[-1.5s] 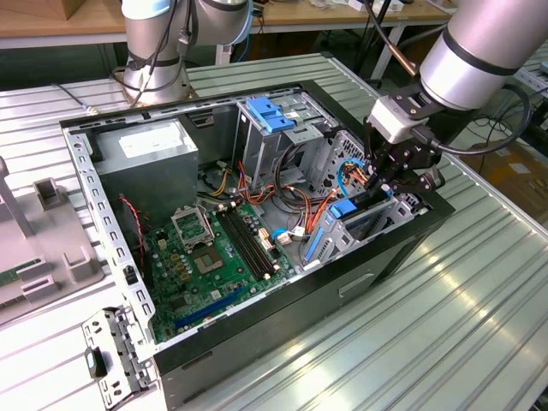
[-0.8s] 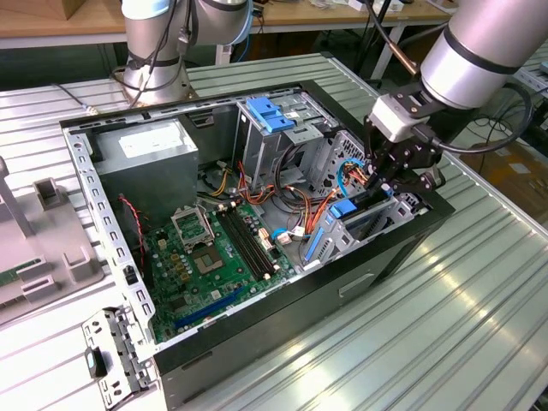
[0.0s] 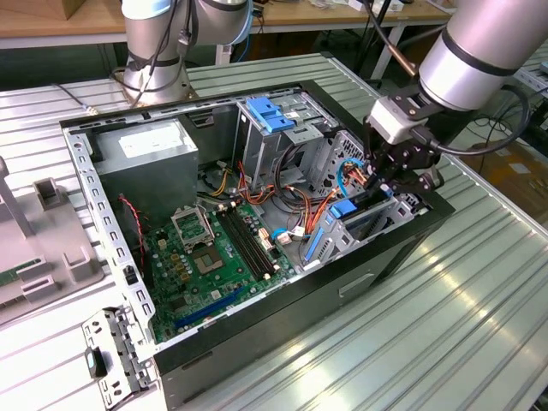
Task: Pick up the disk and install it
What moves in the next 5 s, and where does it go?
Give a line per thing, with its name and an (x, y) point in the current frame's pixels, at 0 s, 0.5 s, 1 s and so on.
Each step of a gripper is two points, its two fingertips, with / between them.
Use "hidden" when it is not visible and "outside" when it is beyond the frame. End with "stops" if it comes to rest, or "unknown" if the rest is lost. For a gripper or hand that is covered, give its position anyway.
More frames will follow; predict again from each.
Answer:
gripper: (371, 187)/(374, 191) (370, 189)/(373, 193) (370, 189)/(373, 193) (370, 184)/(377, 192) (371, 178)/(377, 186) (375, 181)/(375, 181) (374, 183)/(374, 183) (374, 184)/(374, 184) (378, 180)/(378, 180) (382, 176)/(383, 176) (386, 172)/(387, 173)

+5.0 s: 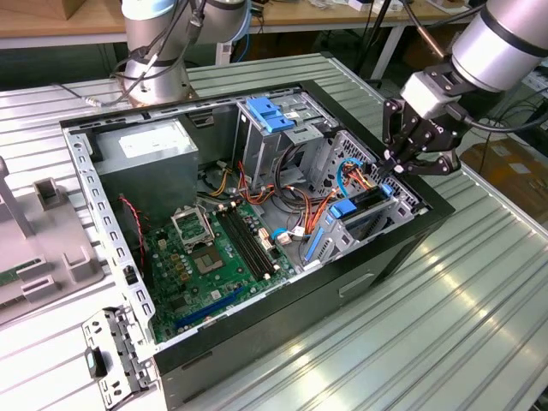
gripper: (386, 172)/(387, 173) (389, 171)/(389, 171) (389, 171)/(389, 171) (388, 171)/(389, 171) (385, 166)/(393, 176) (383, 160)/(397, 177) (382, 157)/(396, 174) (377, 157)/(390, 175) (368, 158)/(382, 176) (366, 159)/(380, 177) (368, 163)/(377, 174)

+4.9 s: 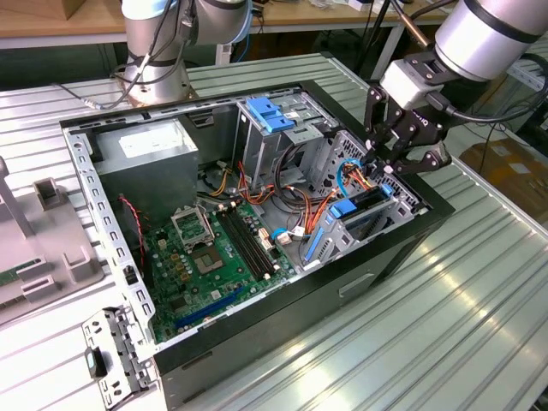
gripper: (368, 162)/(378, 175) (373, 168)/(373, 168) (373, 168)/(373, 168) (369, 169)/(373, 174) (370, 170)/(373, 174) (370, 175)/(373, 178) (367, 178)/(370, 181) (368, 182)/(370, 186) (368, 186)/(371, 189) stops

